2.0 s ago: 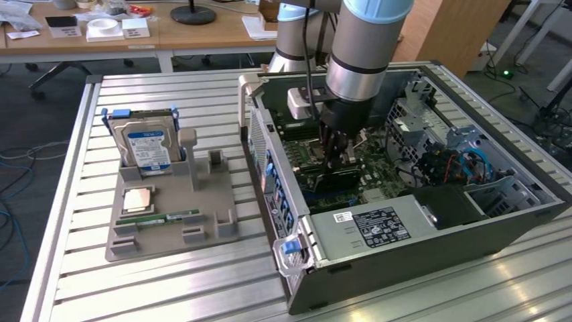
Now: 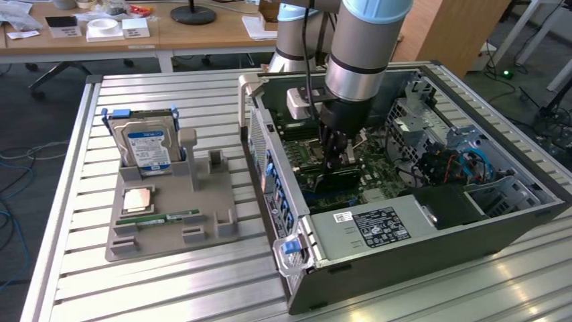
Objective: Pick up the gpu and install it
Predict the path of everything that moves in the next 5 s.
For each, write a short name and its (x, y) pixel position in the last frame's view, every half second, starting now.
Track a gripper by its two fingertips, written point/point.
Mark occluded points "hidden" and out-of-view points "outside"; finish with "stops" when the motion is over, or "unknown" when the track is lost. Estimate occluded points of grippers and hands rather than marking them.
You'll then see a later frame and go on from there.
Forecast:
black robot gripper: (329, 172)/(328, 168) (329, 172)/(328, 168) (329, 172)/(328, 168) (329, 172)/(328, 168) (330, 168)/(329, 164) (331, 163)/(330, 160) (332, 159)/(331, 156) (334, 156)/(333, 152) (336, 152)/(336, 149) (338, 149)/(337, 146) (339, 148)/(338, 144)

